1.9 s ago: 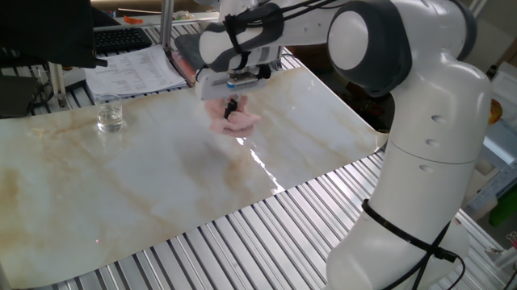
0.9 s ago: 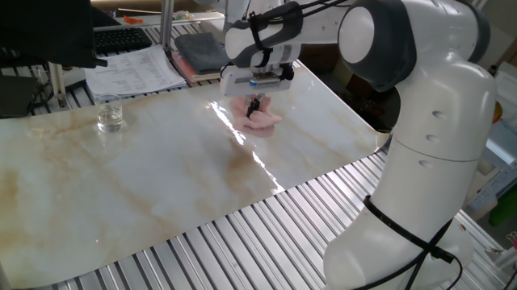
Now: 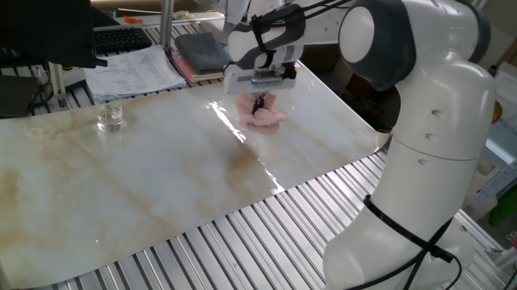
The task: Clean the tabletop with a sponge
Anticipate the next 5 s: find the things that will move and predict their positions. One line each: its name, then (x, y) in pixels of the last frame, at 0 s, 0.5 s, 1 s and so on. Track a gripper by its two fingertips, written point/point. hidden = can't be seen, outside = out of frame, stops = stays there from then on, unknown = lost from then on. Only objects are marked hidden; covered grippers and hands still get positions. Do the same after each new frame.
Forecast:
pink folded cloth: (259, 114) (275, 111) (281, 112) (274, 121) (268, 127) (261, 135) (258, 140) (269, 134) (272, 129) (260, 135) (262, 145)
gripper: (261, 113)/(260, 114) (274, 110)/(272, 110) (285, 112)/(284, 112) (280, 121)/(279, 121) (264, 126)/(262, 126) (252, 132)/(250, 132) (254, 141)/(253, 141) (266, 136)/(265, 137) (272, 130)/(271, 130) (261, 132)/(260, 132) (258, 142)/(257, 143)

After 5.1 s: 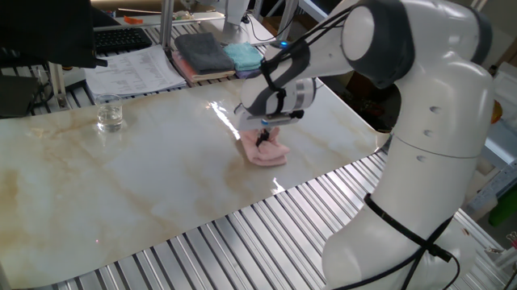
pink folded cloth: (263, 147) (277, 142) (274, 139) (265, 137) (258, 135) (250, 139) (250, 145) (250, 151) (256, 140) (263, 130) (264, 126)
gripper: (259, 144)/(258, 144) (274, 143)/(273, 143) (279, 131)/(278, 131) (271, 129)/(270, 129) (255, 134)/(254, 134) (249, 139)/(248, 140) (248, 144)/(247, 144) (249, 149)/(248, 149) (252, 144)/(251, 144) (260, 130)/(258, 130) (266, 124)/(264, 124)

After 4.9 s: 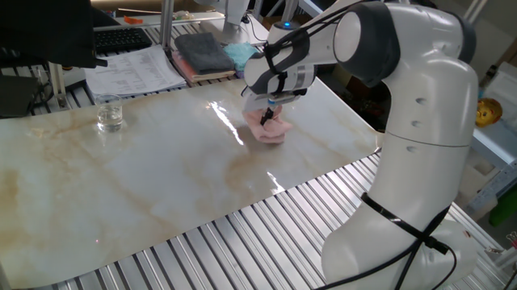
pink folded cloth: (266, 126) (259, 126) (249, 128) (244, 129) (240, 130) (232, 136) (223, 144) (214, 151) (205, 158) (201, 163) (200, 165)
gripper: (266, 124)/(265, 125) (258, 124)/(257, 124) (244, 126)/(243, 126) (243, 127)/(241, 127) (237, 129)/(236, 130) (222, 137)/(221, 138) (207, 151)/(206, 151) (203, 159)/(202, 159) stops

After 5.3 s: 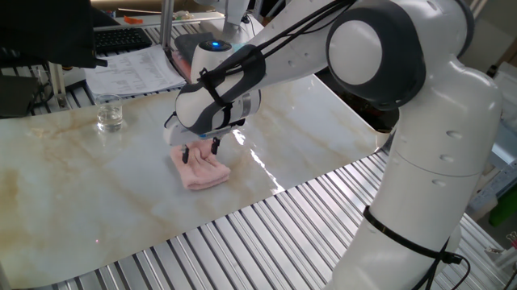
gripper: (201, 157)/(200, 158) (204, 156)/(196, 159) (213, 141)/(187, 150) (215, 130)/(188, 138) (226, 116)/(199, 124) (240, 111)/(211, 119) (243, 112)/(213, 119) (243, 112)/(213, 119) (243, 112)/(213, 119) (243, 112)/(213, 119) (229, 115)/(229, 115)

